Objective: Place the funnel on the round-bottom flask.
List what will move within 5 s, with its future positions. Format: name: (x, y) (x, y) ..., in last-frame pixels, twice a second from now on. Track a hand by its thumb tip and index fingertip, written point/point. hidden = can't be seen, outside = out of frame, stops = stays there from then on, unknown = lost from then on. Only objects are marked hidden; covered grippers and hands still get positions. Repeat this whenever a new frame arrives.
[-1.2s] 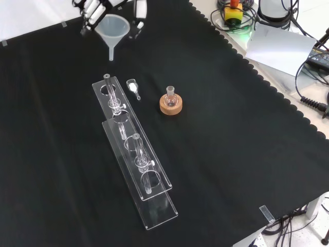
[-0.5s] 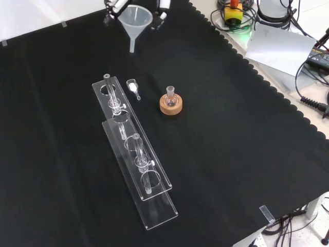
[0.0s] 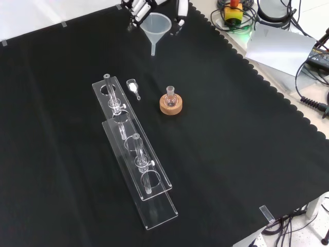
translucent plastic funnel: (155, 29) (160, 38) (165, 47) (169, 55) (169, 59) (170, 63) (170, 65) (170, 67) (170, 69) stops
white five-fingered robot hand: (173, 34)/(130, 28) (177, 42)/(136, 38) (182, 51)/(141, 47) (185, 58)/(146, 56) (186, 62)/(147, 60) (186, 65)/(148, 65) (186, 68)/(148, 68) (186, 69)/(148, 70) (185, 71)/(148, 72) (185, 72)/(148, 73) (184, 74)/(147, 75)

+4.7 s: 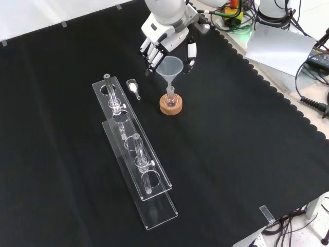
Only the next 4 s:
translucent plastic funnel: (170, 70) (169, 71) (169, 73) (170, 74) (171, 76) (170, 77) (169, 78) (168, 79) (167, 80)
white five-fingered robot hand: (185, 73)/(148, 74) (184, 74)/(147, 75) (184, 76)/(147, 77) (185, 77)/(148, 79) (186, 79)/(149, 81) (186, 80)/(149, 82) (187, 79)/(148, 81) (188, 77)/(148, 79) (190, 75)/(147, 77)

